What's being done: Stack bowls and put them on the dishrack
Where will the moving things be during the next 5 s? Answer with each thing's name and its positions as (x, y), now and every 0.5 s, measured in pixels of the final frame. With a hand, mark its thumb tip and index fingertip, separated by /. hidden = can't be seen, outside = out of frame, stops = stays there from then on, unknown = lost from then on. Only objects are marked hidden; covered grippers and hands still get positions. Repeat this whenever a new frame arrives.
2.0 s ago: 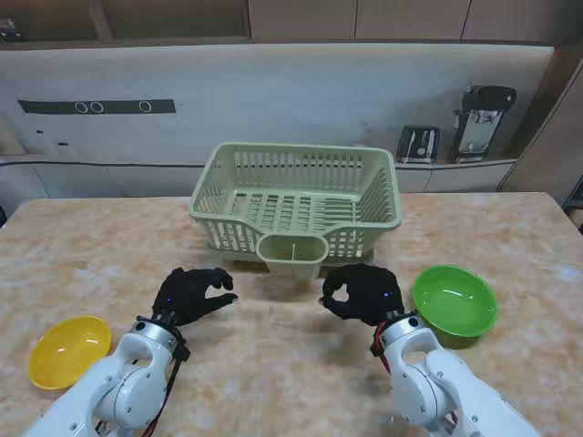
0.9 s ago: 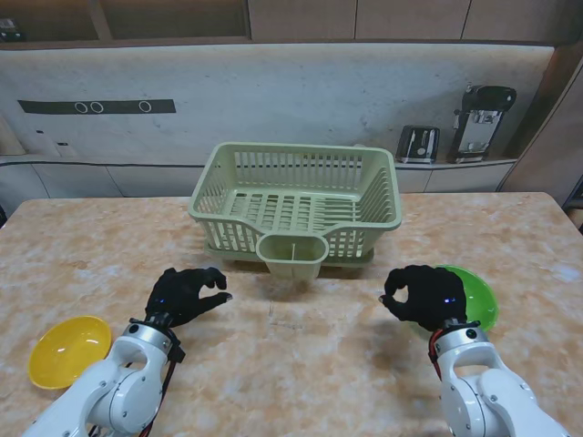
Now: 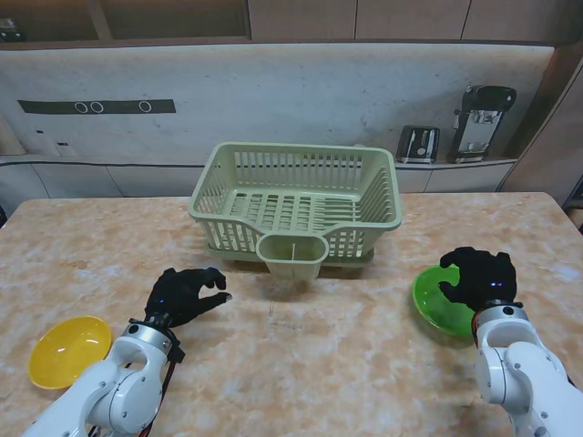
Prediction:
green bowl: (455, 301) (455, 301) (455, 301) (454, 301) (453, 303) (447, 306) (438, 307) (430, 306) (389, 311) (346, 316) (312, 333)
left hand: (230, 296)/(223, 288) (230, 296)/(223, 288) (231, 297)/(224, 289) (234, 297)/(227, 290) (234, 297)/(227, 290) (234, 297)/(227, 290) (234, 297)/(227, 290) (228, 296)/(220, 288) (220, 295)/(212, 287) (212, 295)/(203, 287) (210, 294)/(200, 286)
right hand: (440, 285)/(442, 265) (445, 284)/(447, 251) (446, 288)/(449, 249) (442, 290)/(448, 262) (447, 290)/(446, 266) (449, 285)/(445, 265) (445, 277)/(441, 262) (439, 276)/(438, 265) (396, 279)/(396, 268) (352, 282)/(352, 271) (314, 298)/(312, 286)

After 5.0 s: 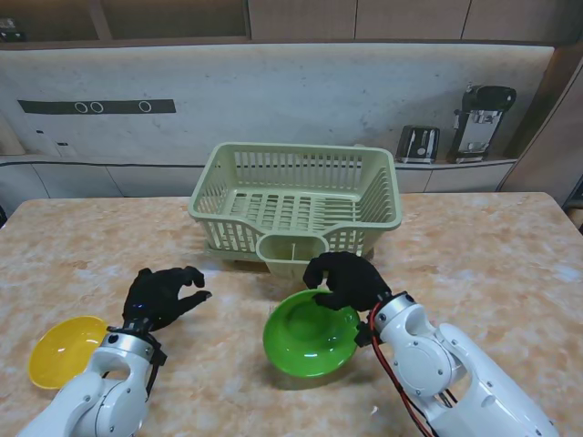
green bowl: (312, 333) (293, 351) (291, 359) (292, 353) (295, 348) (296, 347) (293, 346) (282, 332) (281, 341) stops
left hand: (210, 294)/(200, 286) (210, 294)/(200, 286) (210, 294)/(201, 286) (211, 294)/(201, 286) (211, 294)/(201, 286) (211, 294)/(202, 286) (211, 294)/(202, 286) (211, 294)/(202, 286) (212, 294)/(202, 286) (208, 290)/(199, 282) (186, 286)/(178, 276)
right hand: (314, 298)/(312, 286) (293, 314)/(290, 301) (289, 321)/(285, 308) (288, 317)/(284, 305) (286, 315)/(281, 301) (281, 314)/(276, 300) (282, 315)/(276, 299) (283, 316)/(278, 298) (293, 319)/(291, 307) (313, 322)/(315, 310) (329, 319)/(331, 310)

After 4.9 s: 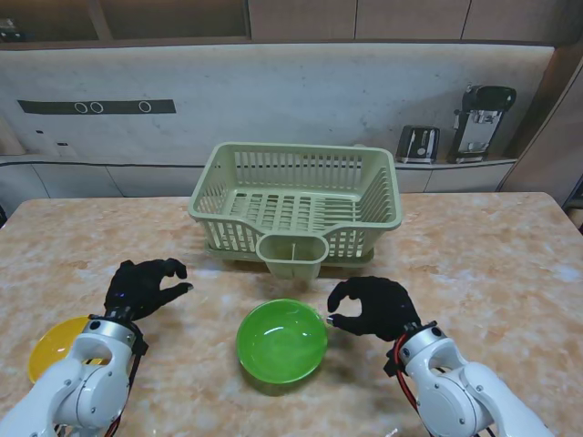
yellow bowl: (70, 352) (70, 352) (70, 352) (70, 352) (70, 352) (75, 347) (79, 343) (99, 335) (120, 318) (166, 317) (218, 328)
left hand: (192, 286)/(184, 277) (152, 288)/(148, 269) (121, 310)/(119, 282) (91, 333)/(93, 299) (91, 335)/(91, 300) (94, 336)/(89, 309) (93, 328)/(89, 306) (98, 312)/(93, 297) (117, 296)/(108, 287) (156, 294)/(139, 289) (209, 302)/(191, 296)

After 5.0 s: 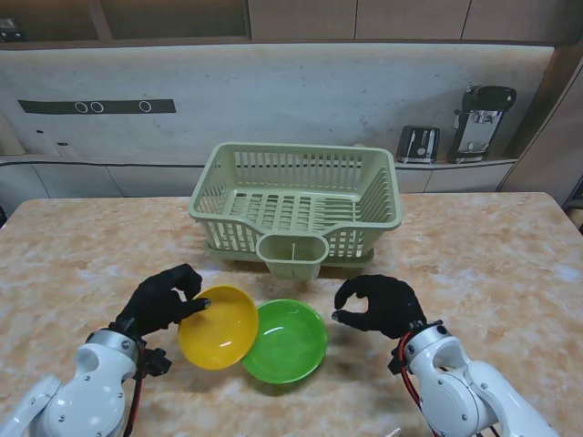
yellow bowl: (218, 328) (260, 330) (276, 330) (281, 334) (283, 337) stops
left hand: (209, 302)/(191, 296) (249, 305)/(231, 299) (266, 306)/(248, 300) (271, 309)/(254, 301) (273, 314)/(264, 301) (272, 312)/(269, 300) (268, 308)/(264, 296) (245, 297)/(237, 282) (231, 294)/(222, 282) stops
right hand: (333, 316)/(338, 307) (334, 315)/(340, 306) (336, 313)/(342, 305) (336, 314)/(342, 306) (335, 314)/(341, 306) (335, 315)/(341, 306) (335, 315)/(341, 306) (332, 321)/(336, 311) (323, 329)/(336, 317) (312, 329)/(327, 315) (301, 330)/(319, 315)

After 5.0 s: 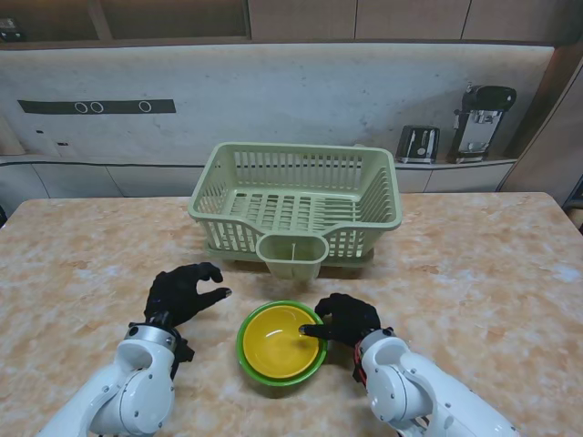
green bowl: (281, 343) (284, 345) (297, 355) (312, 361) (314, 361) (317, 336) (315, 284) (310, 230) (306, 195) (301, 186) (304, 182)
yellow bowl: (281, 341) (285, 343) (301, 351) (316, 354) (319, 354) (323, 330) (322, 278) (316, 226) (310, 190) (306, 180) (308, 176)
right hand: (301, 330)/(319, 315) (302, 331)/(316, 311) (312, 336)/(315, 312) (317, 336)/(315, 312) (321, 326)/(316, 310) (328, 300)/(321, 287) (328, 247)/(322, 233) (322, 192)/(316, 180) (315, 160)/(308, 147) (306, 153)/(299, 139) (306, 151)/(299, 137)

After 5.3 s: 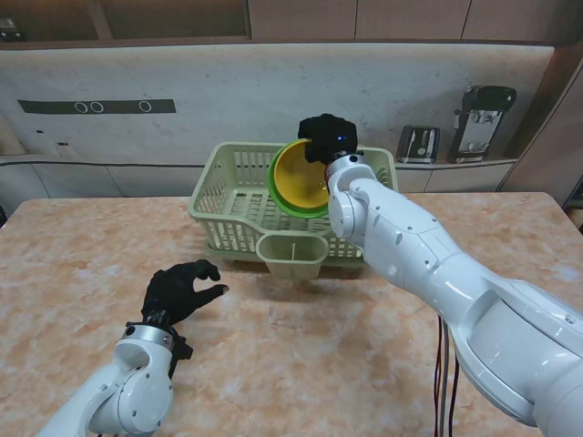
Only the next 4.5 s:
green bowl: (305, 179) (307, 186) (311, 195) (308, 200) (300, 208) (295, 214) stops
yellow bowl: (309, 174) (310, 181) (313, 189) (310, 195) (304, 199) (298, 204) (296, 212) stops
left hand: (228, 289)/(218, 279) (229, 289)/(220, 280) (230, 289)/(220, 280) (230, 289)/(220, 280) (230, 289)/(220, 280) (230, 289)/(221, 280) (232, 289)/(222, 280) (237, 289)/(227, 280) (243, 290)/(235, 280) (249, 291)/(241, 281)
right hand: (306, 150)/(300, 137) (304, 159)/(295, 146) (304, 171)/(294, 158) (302, 179)/(291, 165) (297, 180)/(290, 168) (292, 179)/(291, 164) (290, 174)/(290, 157) (296, 171)/(297, 157) (311, 182)/(311, 172) (327, 205)/(325, 198)

